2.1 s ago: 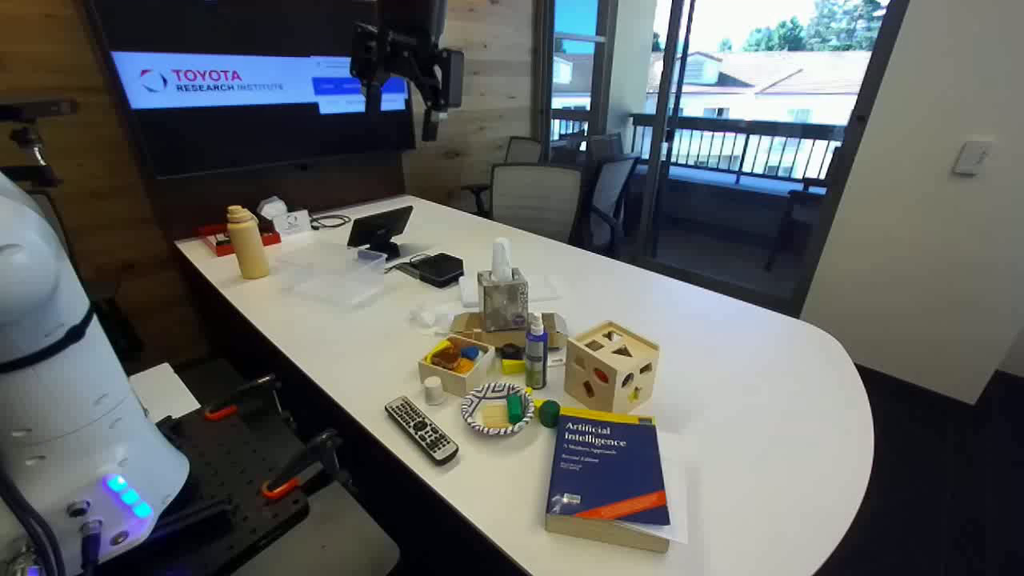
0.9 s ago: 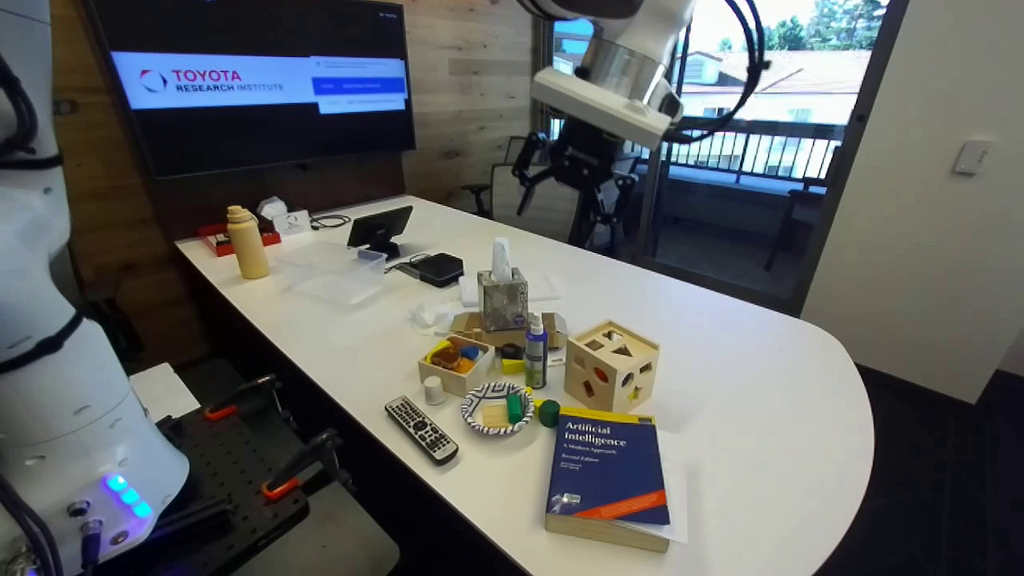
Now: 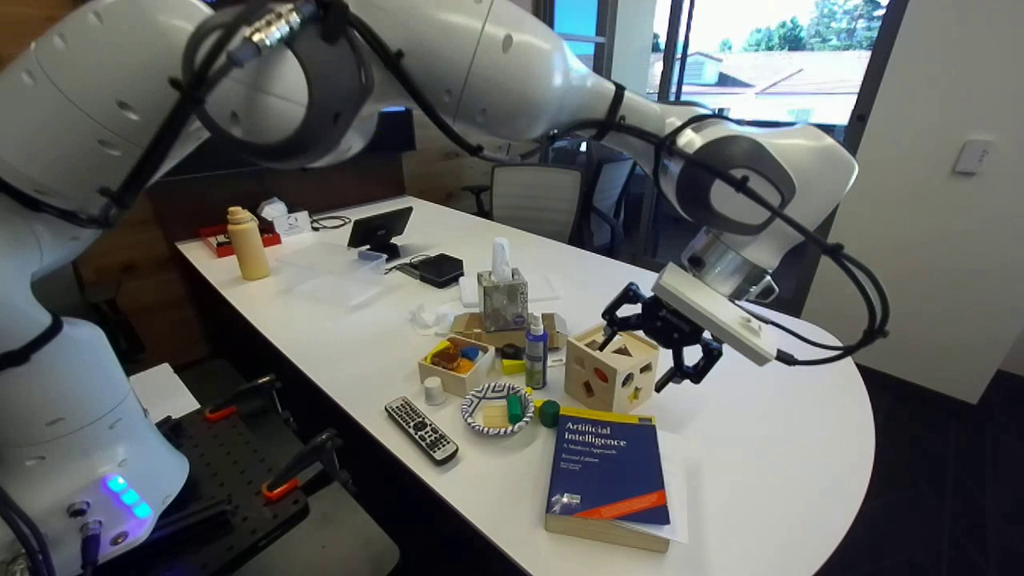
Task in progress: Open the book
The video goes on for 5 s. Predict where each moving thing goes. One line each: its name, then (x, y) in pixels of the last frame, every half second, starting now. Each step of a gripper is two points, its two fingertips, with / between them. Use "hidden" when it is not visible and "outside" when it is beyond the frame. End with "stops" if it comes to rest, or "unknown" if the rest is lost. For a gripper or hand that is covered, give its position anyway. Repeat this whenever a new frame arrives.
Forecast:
gripper: (657, 385)/(605, 350) (649, 430)/(603, 391) (642, 450)/(599, 411) (647, 465)/(604, 425) (661, 470)/(617, 428) (662, 470)/(619, 427) (661, 467)/(618, 424) (668, 471)/(624, 432) (663, 477)/(621, 439) (667, 481)/(624, 444) (636, 483)/(597, 443)

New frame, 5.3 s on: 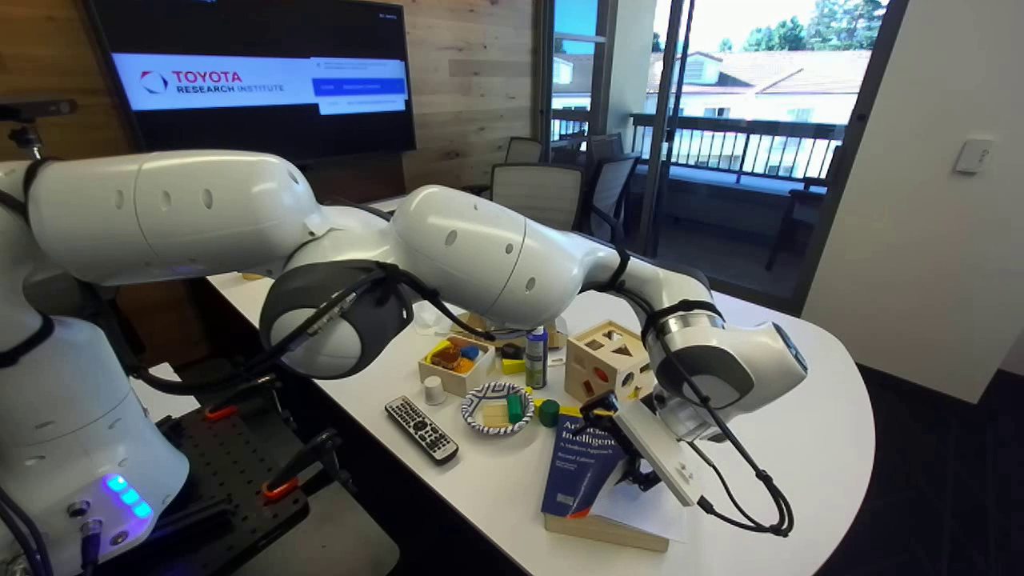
blue textbook: (605, 475) (600, 472) (595, 468) (592, 465) (590, 461) (586, 453) (582, 450) (575, 453) (566, 453) stops
gripper: (612, 480)/(577, 437) (599, 470)/(565, 428) (595, 457)/(560, 420) (589, 447)/(554, 415) (575, 442)/(541, 413) (555, 439)/(525, 411) (548, 430)/(519, 404) (538, 432)/(509, 408) (543, 441)/(512, 418) (558, 437)/(524, 413) (595, 436)/(557, 415)

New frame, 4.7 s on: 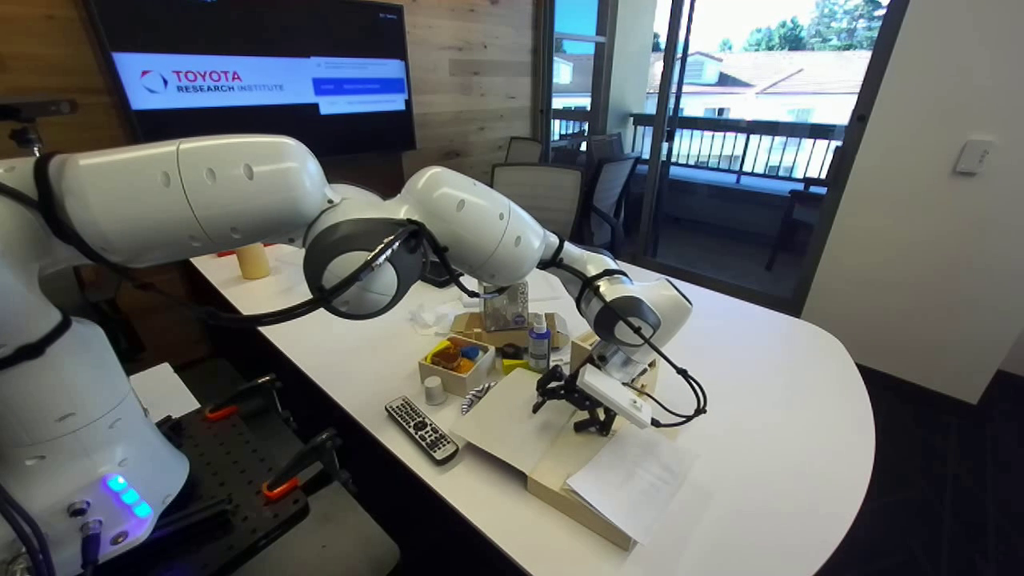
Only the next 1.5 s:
gripper: (572, 436)/(536, 412) (604, 435)/(565, 415) (615, 427)/(575, 407) (607, 409)/(567, 386)

